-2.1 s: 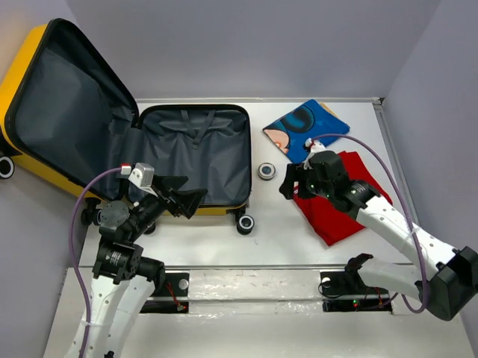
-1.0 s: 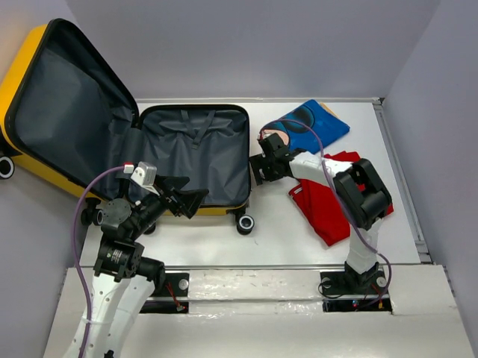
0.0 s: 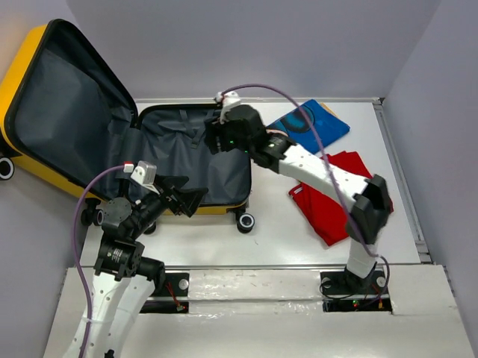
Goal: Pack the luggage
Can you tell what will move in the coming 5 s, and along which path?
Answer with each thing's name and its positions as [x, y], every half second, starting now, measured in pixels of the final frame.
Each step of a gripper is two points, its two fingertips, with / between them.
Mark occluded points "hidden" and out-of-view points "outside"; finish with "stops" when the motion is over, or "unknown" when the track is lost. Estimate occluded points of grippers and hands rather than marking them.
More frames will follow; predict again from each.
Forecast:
thin white stick: hidden hidden hidden hidden hidden hidden [238, 151] [190, 181] hidden [180, 186] [178, 186]
robot's left gripper: [189, 177]/[207, 186] [184, 175]/[203, 182] [184, 174]/[203, 181] [184, 175]/[203, 182] [184, 175]/[203, 183] [183, 175]/[202, 184] [182, 175]/[202, 184] [183, 175]/[202, 183] [195, 177]/[214, 181] [232, 179]/[251, 183] [230, 178]/[244, 180]
robot's right gripper: [209, 137]/[226, 130] [214, 157]/[232, 148] [261, 174]/[268, 173] [252, 178]/[260, 178] [250, 176]/[254, 176] [263, 181]/[265, 181] [275, 174]/[275, 174] [220, 168]/[238, 163] [271, 182]/[272, 182] [248, 179]/[249, 179] [243, 178]/[243, 178]

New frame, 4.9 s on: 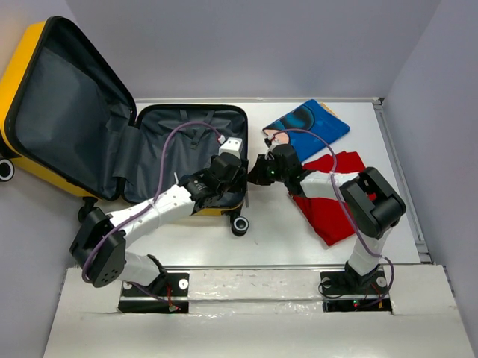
thin grey pencil: [246, 193] [246, 193] [246, 193] [251, 194] [268, 195] [232, 153] hidden [193, 175] stops
folded red garment: [341, 196] [341, 196] [341, 196] [341, 196] [341, 196] [341, 196] [341, 196] [340, 196] [336, 194] [332, 193] [328, 192]
robot's left gripper: [229, 177]/[245, 180] [243, 176]/[244, 176] [240, 174]/[240, 174] [222, 179]/[235, 180] [211, 164]/[233, 166] [200, 173]/[221, 176] [240, 190]/[258, 196] [267, 205]/[287, 213] [278, 198]/[300, 206] [282, 190]/[304, 195] [288, 179]/[300, 181]
robot's right gripper: [243, 179]/[244, 179] [242, 177]/[246, 177] [241, 191]/[249, 189] [250, 191]/[253, 191] [267, 191]/[268, 191] [207, 148]/[223, 145] [336, 164]/[353, 179] [380, 203]/[389, 226] [363, 204]/[364, 206] [359, 206]/[360, 208] [354, 204]/[355, 207]

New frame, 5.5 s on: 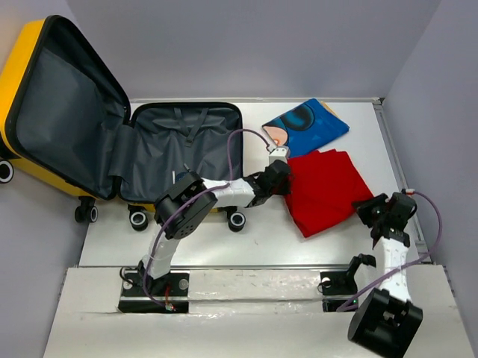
folded red garment: [325, 191] [323, 179] [223, 123] [164, 158] stops
folded blue cartoon towel: [305, 130] [305, 130] [305, 130] [305, 130] [305, 130] [305, 145] [305, 170] [307, 178] [308, 178] [309, 178] [311, 175]
robot's left gripper: [289, 184]/[290, 184] [294, 163]/[296, 163] [199, 109]/[201, 109] [139, 126]/[162, 113] [183, 146]/[206, 143] [192, 148]/[215, 148] [231, 159]/[251, 164] [273, 166]/[296, 175] [266, 175]/[287, 185] [273, 181]/[286, 187] [286, 184]/[286, 184]
robot's right gripper: [351, 202]/[352, 204] [348, 179]/[349, 180] [244, 123]/[245, 124] [210, 161]/[228, 162] [289, 139]/[307, 147] [298, 156]/[298, 157] [313, 191]/[330, 199] [338, 175]/[357, 188] [338, 171]/[340, 172] [340, 171]/[340, 171] [341, 168]/[341, 168]

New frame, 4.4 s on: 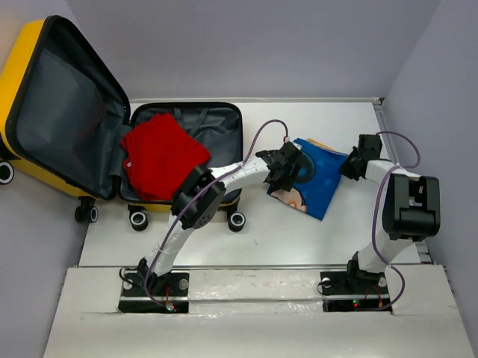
yellow Pikachu suitcase: [116, 131] [116, 131] [116, 131] [116, 131] [116, 131] [116, 130] [118, 129] [159, 134] [200, 149] [216, 156] [218, 157]
folded blue cartoon towel: [308, 178] [311, 177] [305, 158] [209, 118] [188, 142] [176, 155] [176, 155] [180, 154] hidden hidden hidden
robot's left gripper: [270, 181]/[286, 188] [286, 184]/[286, 184] [280, 155]/[280, 155] [169, 121]/[177, 118] [104, 147]/[129, 131] [60, 189]/[81, 166] [56, 176]/[58, 174] [117, 166]/[117, 166] [201, 171]/[231, 172] [165, 84]/[195, 75] [155, 66]/[175, 57]
robot's right gripper: [340, 171]/[341, 172] [341, 168]/[341, 168] [334, 148]/[334, 148] [247, 110]/[251, 111] [221, 137]/[241, 137] [234, 145]/[254, 138] [237, 170]/[253, 166] [244, 163]/[245, 163] [263, 164]/[277, 164] [303, 147]/[304, 147] [240, 215]/[241, 215]

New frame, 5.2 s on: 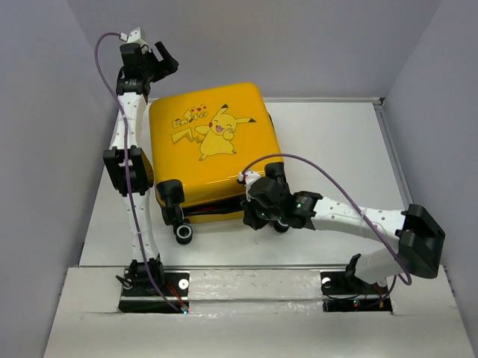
yellow Pikachu suitcase: [218, 157] [220, 157] [226, 158] [242, 150] [263, 142] [263, 142] [262, 141] [260, 138] [253, 138] [244, 143] [244, 143]
robot's left gripper: [159, 71]/[177, 63] [180, 95]/[194, 92] [150, 136]/[162, 130] [159, 175]/[173, 171] [191, 176]/[207, 174] [176, 95]/[198, 86] [196, 93]/[213, 88] [203, 98]/[219, 94] [193, 119]/[211, 114] [162, 99]/[185, 91] [201, 191]/[211, 191]
robot's right gripper: [243, 221]/[244, 221] [258, 206]/[258, 206] [284, 164]/[285, 164] [266, 105]/[286, 107] [293, 156]/[293, 156] [308, 166]/[331, 172] [332, 138]/[348, 152] [321, 125]/[334, 137] [312, 109]/[325, 116] [297, 109]/[312, 114] [300, 178]/[300, 178]

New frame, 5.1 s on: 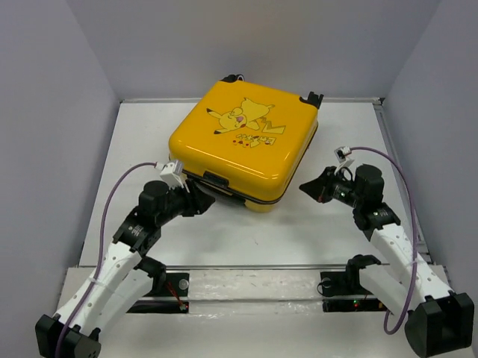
yellow Pikachu suitcase: [244, 143] [244, 143] [244, 143] [244, 142] [245, 142] [244, 141] [242, 140] [242, 141] [244, 144] [252, 149] [252, 149]
robot's left gripper: [205, 198]/[214, 198] [227, 205]/[236, 205] [230, 201]/[239, 201] [234, 195]/[244, 194] [246, 191]/[255, 190] [231, 172]/[248, 172] [159, 103]/[183, 96] [186, 113]/[205, 108] [188, 138]/[208, 134] [200, 169]/[221, 166] [185, 145]/[206, 143]
robot's right gripper: [299, 186]/[299, 186] [284, 190]/[290, 187] [278, 191]/[281, 189] [278, 193]/[278, 193] [269, 215]/[269, 215] [238, 208]/[238, 208] [241, 215]/[262, 210] [299, 140]/[319, 150] [285, 119]/[302, 126] [278, 95]/[294, 102] [297, 145]/[297, 145]

